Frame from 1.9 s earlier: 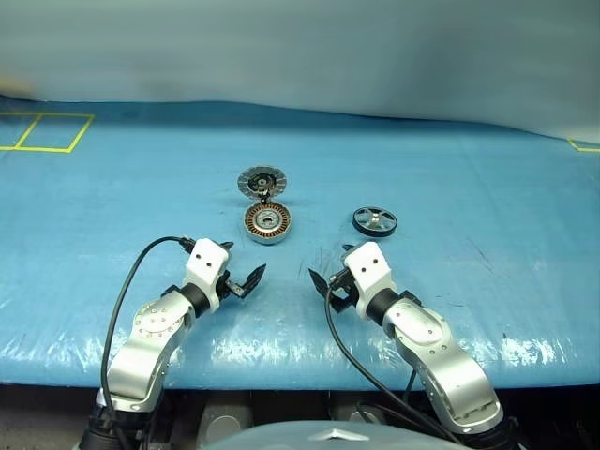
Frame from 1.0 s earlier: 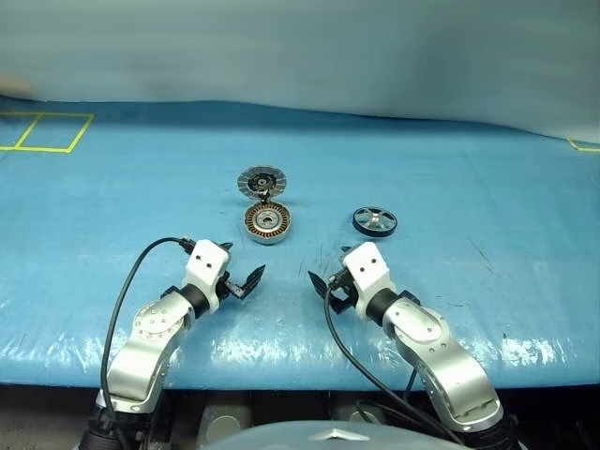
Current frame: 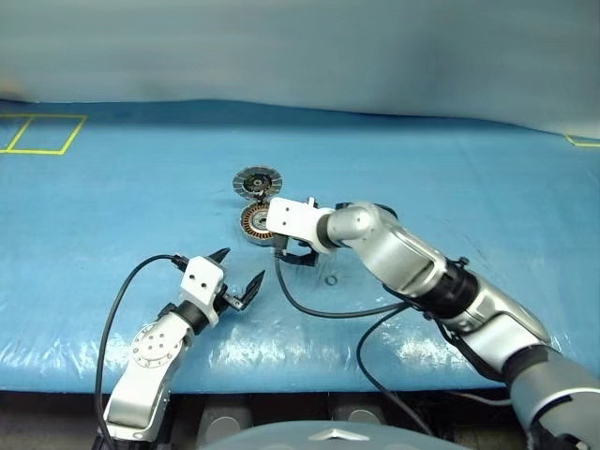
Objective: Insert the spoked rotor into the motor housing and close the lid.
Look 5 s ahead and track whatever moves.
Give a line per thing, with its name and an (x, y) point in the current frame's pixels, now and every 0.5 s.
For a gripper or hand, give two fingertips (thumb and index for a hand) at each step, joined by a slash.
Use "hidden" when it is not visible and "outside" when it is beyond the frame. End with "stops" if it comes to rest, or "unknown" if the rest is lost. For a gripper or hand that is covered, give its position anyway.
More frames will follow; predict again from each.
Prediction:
round metal motor housing: (263, 224) (261, 226) (264, 236) (273, 265) (276, 273) (277, 273) (281, 273) (302, 228) (307, 217) stops
round metal motor lid: (257, 183) (255, 184) (255, 197) (268, 222) (276, 229) (274, 231) (278, 226) (313, 184) (321, 174) (318, 175) (316, 177)
left gripper: (230, 248)/(264, 270) (216, 264)/(253, 282) (208, 266)/(246, 283) (206, 265)/(244, 283) (219, 266)/(255, 288) (239, 269)/(271, 296) (252, 270)/(281, 302) (251, 269)/(282, 299) (251, 264)/(284, 292) (245, 266)/(279, 292) (236, 270)/(271, 294)
right gripper: (274, 253)/(284, 211) (258, 254)/(266, 210) (256, 253)/(266, 220) (263, 279)/(278, 250) (280, 283)/(303, 258) (308, 278)/(337, 260) (321, 272)/(354, 258) (316, 272)/(349, 257) (296, 242)/(326, 216) (291, 233)/(318, 206) (290, 231)/(314, 206)
human hand: outside outside outside outside outside outside (321, 208)/(317, 195) (331, 167)/(337, 154) outside outside outside

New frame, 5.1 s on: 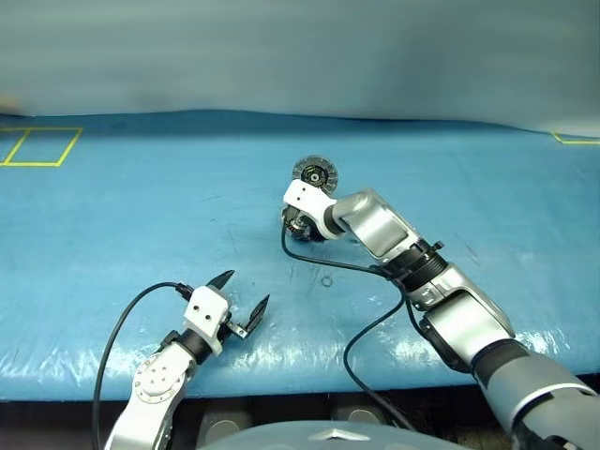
round metal motor housing: (304, 220) (284, 261) (278, 276) (281, 272) (282, 272) stops
round metal motor lid: (315, 177) (294, 213) (286, 224) (288, 221) (288, 221) (290, 220) stops
small thin metal washer: (326, 281) hidden hidden hidden (327, 282) (328, 282) (330, 280) (290, 269) stops
left gripper: (234, 271)/(270, 294) (214, 271)/(250, 292) (224, 269)/(258, 295) (236, 266)/(268, 296) (246, 266)/(275, 298) (248, 268)/(278, 299) (248, 272)/(279, 301) stops
right gripper: (290, 231)/(313, 206) (270, 273)/(292, 247) (262, 306)/(286, 261) (277, 290)/(307, 258) (315, 284)/(340, 265) (316, 280)/(336, 267) (322, 279)/(330, 270) (287, 270)/(294, 262) (280, 271)/(288, 263) (276, 270)/(284, 262) (284, 265)/(290, 261)

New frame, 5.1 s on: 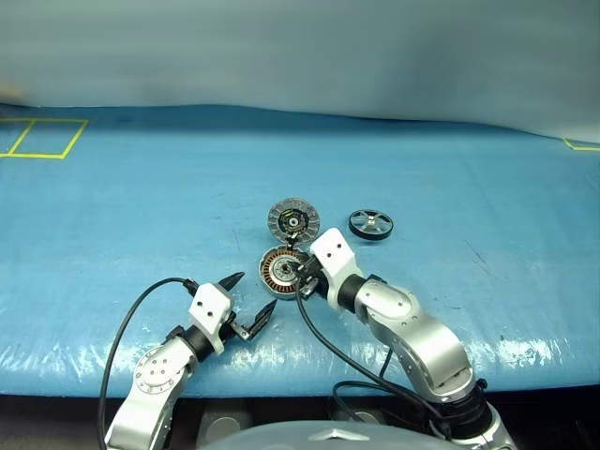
right gripper: (286, 264)/(291, 261) (282, 268)/(286, 264) (278, 270)/(282, 266) (274, 271)/(278, 266) (290, 257)/(295, 252) (310, 240)/(315, 234) (344, 217)/(350, 211) (348, 220)/(355, 213) (352, 223)/(360, 216) (356, 229)/(366, 220) (359, 228)/(367, 220)

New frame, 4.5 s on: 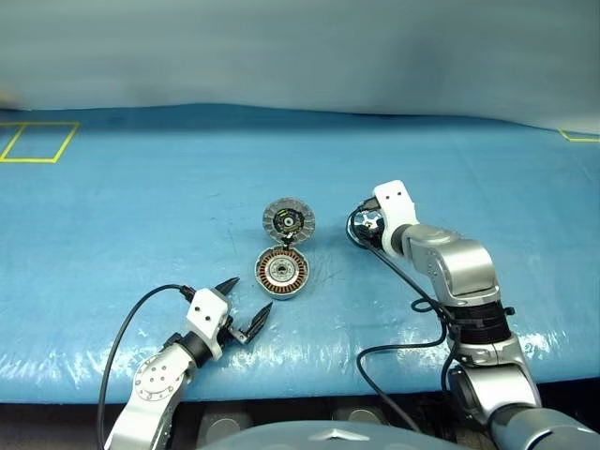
round metal motor lid: (288, 220) (289, 220) (290, 220) (290, 220) (290, 220) (291, 220) (289, 220) (289, 219) (288, 221) (286, 228) (284, 234)
spoked rotor with black rim: (369, 226) (370, 225) (360, 229) (301, 254) (282, 265) stops
right gripper: (356, 229)/(366, 220) (359, 228)/(367, 220) (352, 232)/(357, 224) (301, 256)/(307, 249) (285, 267)/(290, 260) (287, 272)/(294, 262) (285, 276)/(294, 260) (286, 260)/(291, 255) (290, 259)/(295, 253) (282, 241)/(287, 235) (274, 222)/(278, 217)

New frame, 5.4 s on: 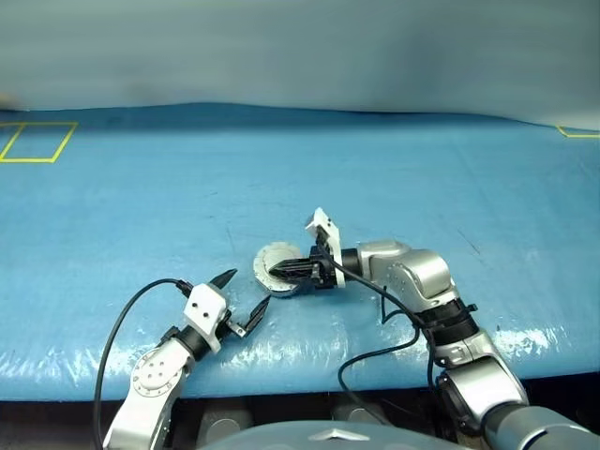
left gripper: (237, 269)/(271, 295) (239, 271)/(272, 297) (241, 271)/(274, 297) (242, 272)/(275, 298) (242, 272)/(275, 298) (241, 273)/(273, 300) (241, 273)/(273, 300) (241, 272)/(273, 299) (239, 274)/(273, 300) (222, 276)/(254, 297) (222, 238)/(226, 238)
right gripper: (268, 272)/(272, 267) (268, 246)/(277, 235) (262, 257)/(282, 238) (262, 269)/(285, 246) (262, 270)/(285, 246) (260, 270)/(284, 246) (259, 271)/(282, 247) stops

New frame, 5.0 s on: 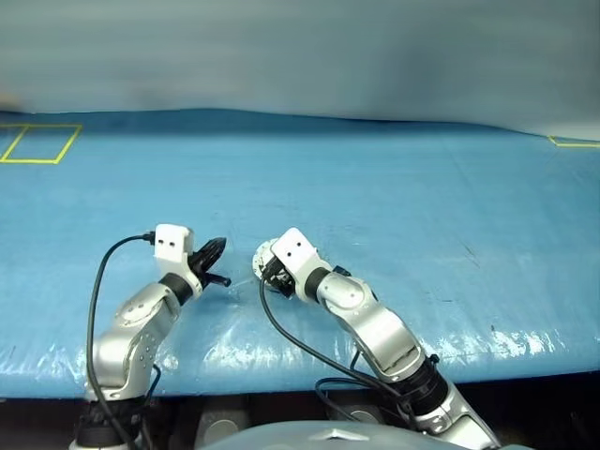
round metal motor housing: (277, 267) (278, 267) (279, 266) (280, 265) (286, 266) (286, 266) (286, 266) (280, 265) (276, 266) (270, 235) (247, 220)
round metal motor lid: (277, 262) (278, 262) (279, 262) (280, 262) (286, 262) (286, 262) (286, 262) (280, 262) (275, 262) (269, 232) (247, 217)
left gripper: (222, 238)/(226, 238) (237, 236)/(241, 237) (249, 242)/(253, 243) (259, 247)/(262, 249) (264, 250)/(269, 252) (265, 249)/(270, 250) (264, 248)/(269, 250) (259, 250)/(264, 252) (242, 238)/(257, 237) (226, 236)/(231, 224) (237, 240)/(238, 220)
right gripper: (259, 266)/(277, 247) (258, 266)/(278, 246) (258, 266)/(278, 246) (259, 266)/(278, 246) (264, 264)/(291, 247) (290, 264)/(316, 263) (293, 265)/(302, 276) (292, 268)/(300, 280) (288, 270)/(295, 282) (285, 237)/(291, 250) (264, 222)/(272, 236)

